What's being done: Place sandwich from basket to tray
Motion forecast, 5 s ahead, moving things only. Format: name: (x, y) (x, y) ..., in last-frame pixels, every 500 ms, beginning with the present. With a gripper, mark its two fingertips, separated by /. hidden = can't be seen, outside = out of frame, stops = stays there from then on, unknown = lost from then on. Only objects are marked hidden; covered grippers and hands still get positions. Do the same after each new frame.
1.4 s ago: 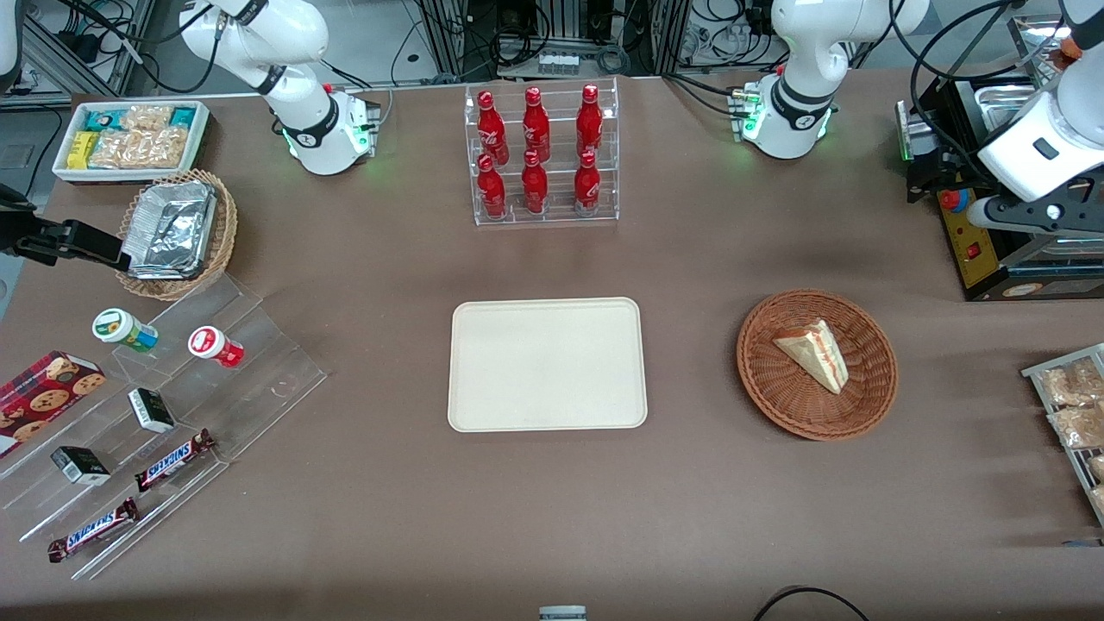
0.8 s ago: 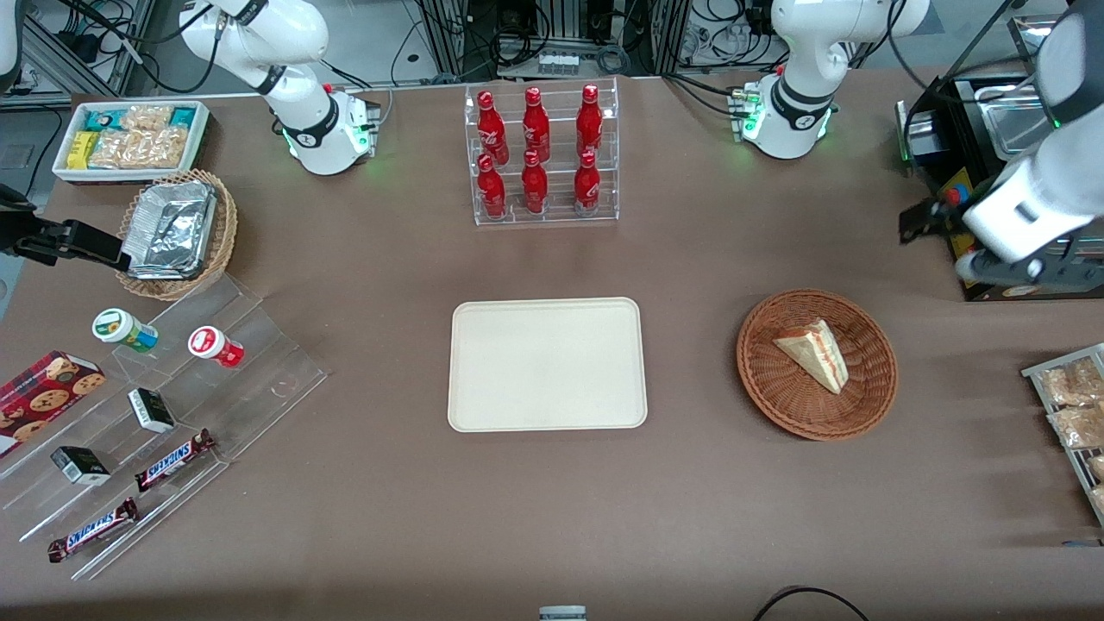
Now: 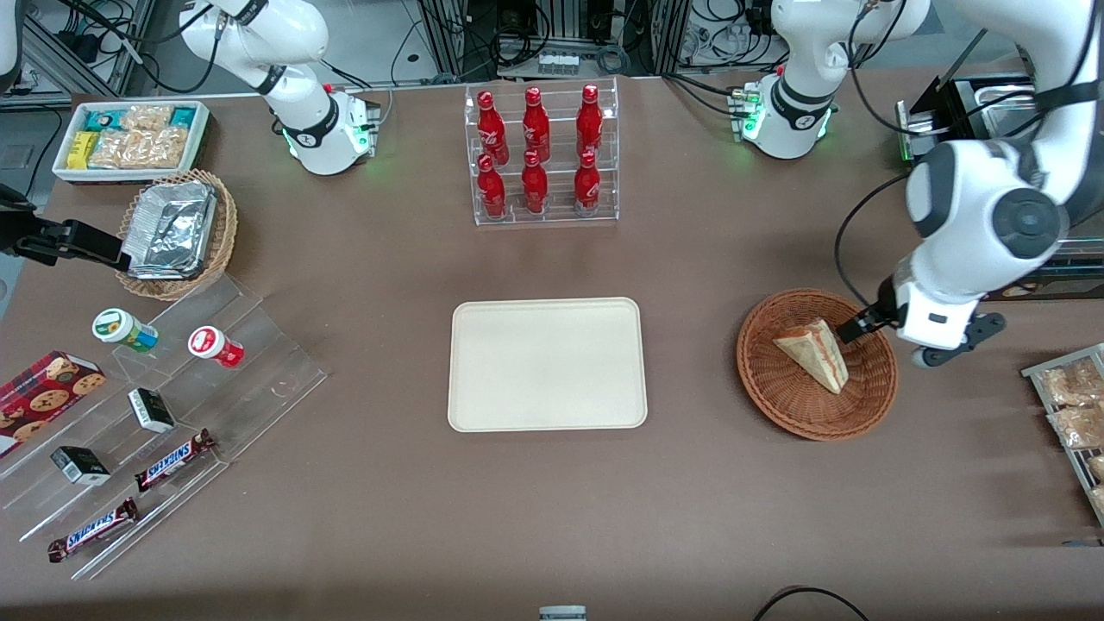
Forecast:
wrapped triangular sandwich: (816, 354) (816, 354) (816, 354) (816, 354) (811, 346) (750, 323) (632, 326) (563, 342) (555, 350) stops
gripper: (846, 336)/(890, 311) (815, 350)/(849, 322) (801, 357)/(833, 328) (799, 350)/(822, 330) (812, 333)/(823, 325) (739, 292)/(748, 289) (613, 289)/(623, 288) (561, 313)/(569, 313) (547, 330)/(555, 330) (544, 335)/(560, 335) (547, 332)/(596, 322)

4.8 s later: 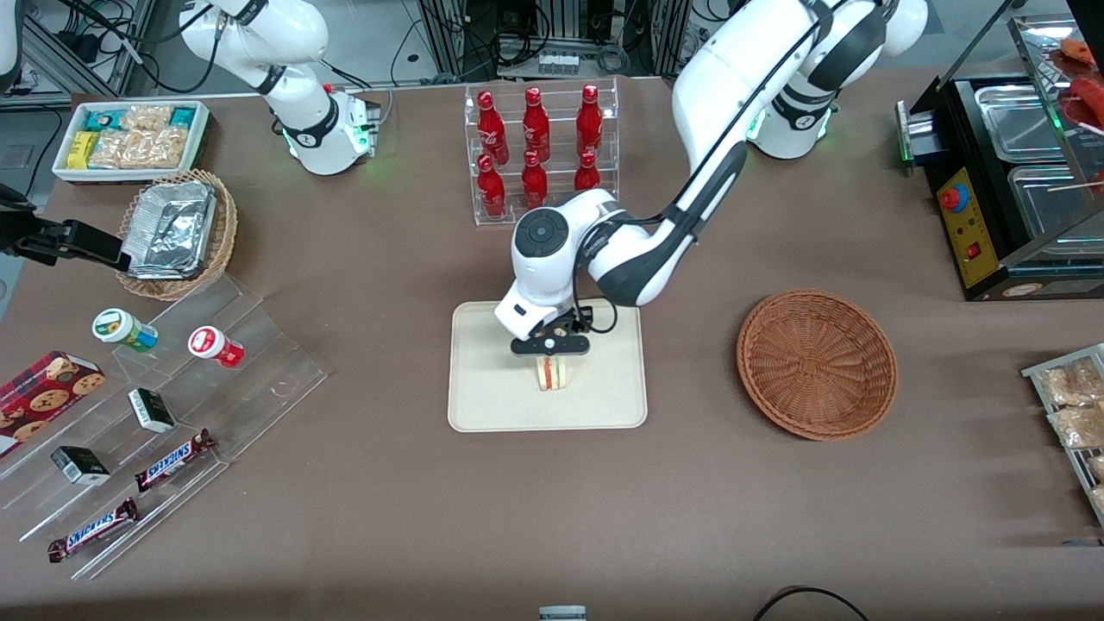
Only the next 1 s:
gripper: (537, 339)/(571, 337) (614, 319)/(667, 300) (735, 287)/(797, 273)

